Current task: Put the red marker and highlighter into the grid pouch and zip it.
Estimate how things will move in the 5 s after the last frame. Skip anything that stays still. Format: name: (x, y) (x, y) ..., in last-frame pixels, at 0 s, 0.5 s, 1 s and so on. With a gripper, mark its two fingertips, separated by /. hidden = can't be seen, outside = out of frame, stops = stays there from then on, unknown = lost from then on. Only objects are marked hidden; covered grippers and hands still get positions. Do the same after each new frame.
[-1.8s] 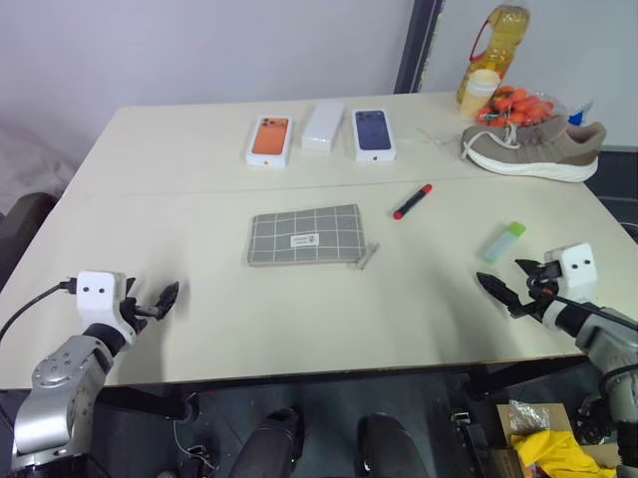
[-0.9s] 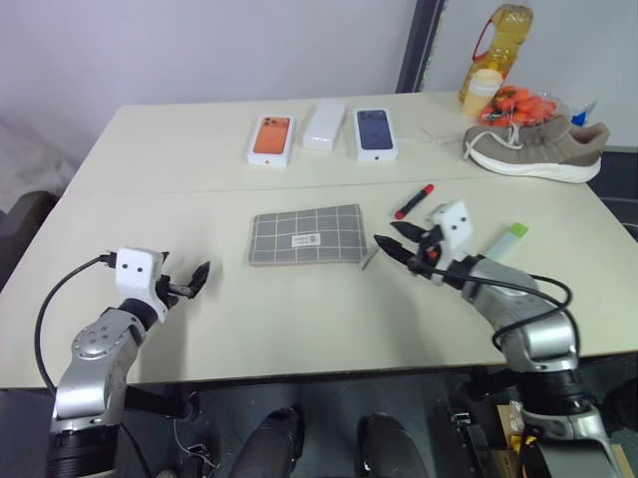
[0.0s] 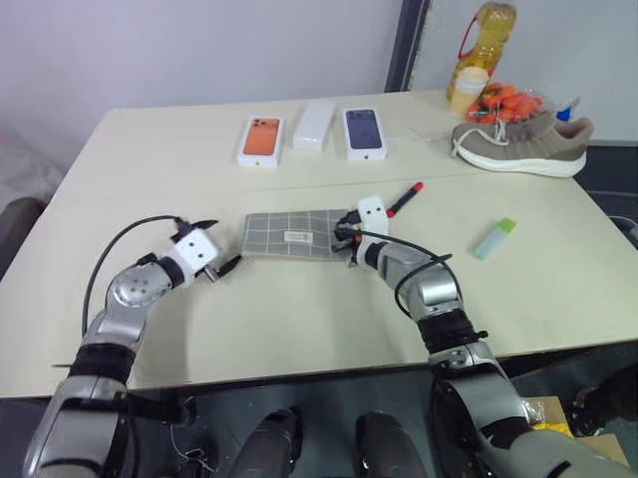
gray grid zipper pouch: (299, 235) (299, 235) (298, 228) (296, 218) (299, 216) (304, 218) (311, 219) (319, 223) (297, 208) (286, 200) (291, 199)
left gripper: (218, 221)/(242, 255) (251, 227)/(254, 246) (261, 228)/(256, 242) (254, 233)/(255, 242) (254, 238)/(259, 244) (260, 241)/(266, 247) (269, 238)/(275, 243) (274, 239)/(280, 244) (256, 227)/(262, 232) (248, 221)/(254, 225) (252, 221)/(258, 225)
right gripper: (334, 232)/(337, 225) (333, 232)/(336, 226) (339, 225)/(341, 218) (348, 222)/(368, 207) (351, 223)/(374, 208) (350, 224)/(359, 215) (303, 237)/(309, 232) (277, 260)/(282, 256) (343, 223)/(362, 210) (386, 204)/(406, 194) (397, 199)/(408, 195)

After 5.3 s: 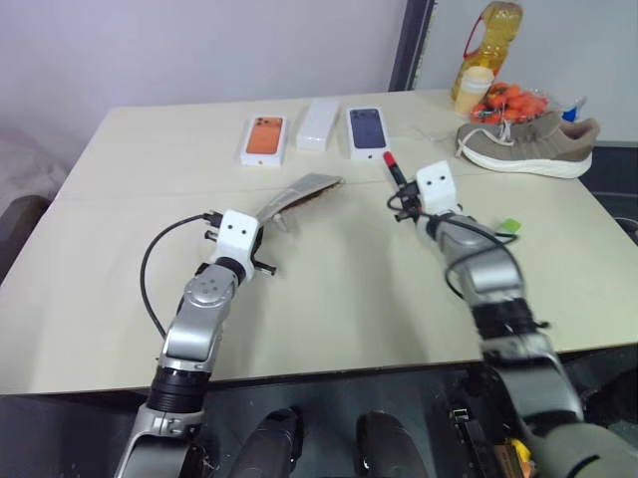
gray grid zipper pouch: (297, 197) (312, 204) (318, 207) (336, 222) (341, 223) (342, 219) (343, 216) (339, 210) (341, 217) (343, 223) (346, 225)
red and black marker: (398, 175) (366, 202) (355, 220) (344, 231) (339, 233) hidden hidden hidden hidden hidden hidden
green highlighter: (499, 240) (496, 239) (499, 240) (499, 240) (501, 241) (503, 242) (485, 233) (409, 199) (391, 214) (374, 228) (360, 233)
left gripper: (257, 221)/(263, 225) (268, 225)/(274, 229) (274, 227)/(279, 232) (288, 239)/(293, 245) (293, 241)/(298, 246) (295, 236)/(301, 241) (296, 233)/(302, 237) (292, 228)/(298, 232) (297, 233)/(303, 238) (303, 239)/(309, 244) (308, 242)/(314, 248)
right gripper: (400, 189)/(407, 185) (380, 218)/(385, 210) (372, 233)/(377, 224) (363, 244)/(365, 221) (400, 247)/(416, 209) (478, 227)/(511, 213) (473, 241)/(489, 240) (416, 217)/(428, 202) (402, 227)/(410, 213) (388, 237)/(392, 223) (377, 248)/(379, 223)

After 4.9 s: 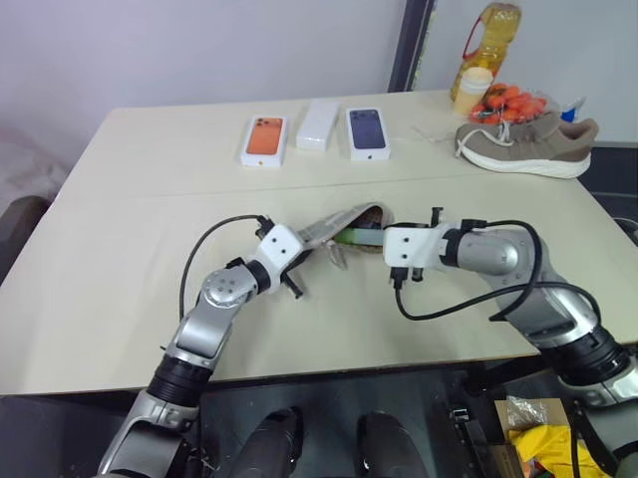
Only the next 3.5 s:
gray grid zipper pouch: (344, 227) (350, 223) (353, 223) (355, 216) (351, 214) (339, 218) (326, 228) (325, 230)
left gripper: (307, 242)/(313, 248) (309, 235)/(315, 240) (315, 224)/(320, 228) (324, 221)/(328, 224) (318, 217)/(322, 220) (292, 214)/(304, 220) (240, 236)/(269, 248) (192, 264)/(229, 274)
right gripper: (379, 243)/(380, 229) (383, 261)/(394, 215) (372, 258)/(396, 223) (338, 244)/(362, 227) (358, 232)/(365, 226) (405, 235)/(415, 226) (418, 258)/(441, 239) (428, 266)/(456, 243)

